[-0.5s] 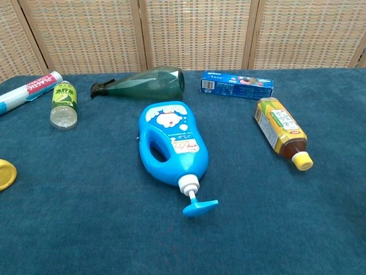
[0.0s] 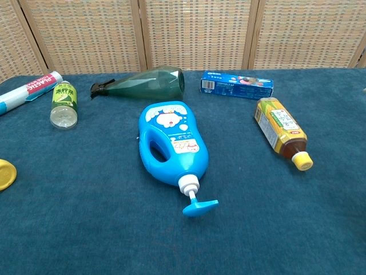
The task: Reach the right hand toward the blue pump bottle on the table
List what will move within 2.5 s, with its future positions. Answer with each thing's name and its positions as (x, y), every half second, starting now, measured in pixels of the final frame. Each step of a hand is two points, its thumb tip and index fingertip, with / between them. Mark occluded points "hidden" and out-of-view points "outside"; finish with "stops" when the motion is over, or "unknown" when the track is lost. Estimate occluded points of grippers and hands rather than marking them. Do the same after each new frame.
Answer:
five-fingered robot hand: (365, 166)/(364, 90) (365, 163)/(363, 85) (345, 133)/(317, 37) (258, 133)/(228, 86) (206, 169)/(179, 139) (201, 178)/(174, 148)

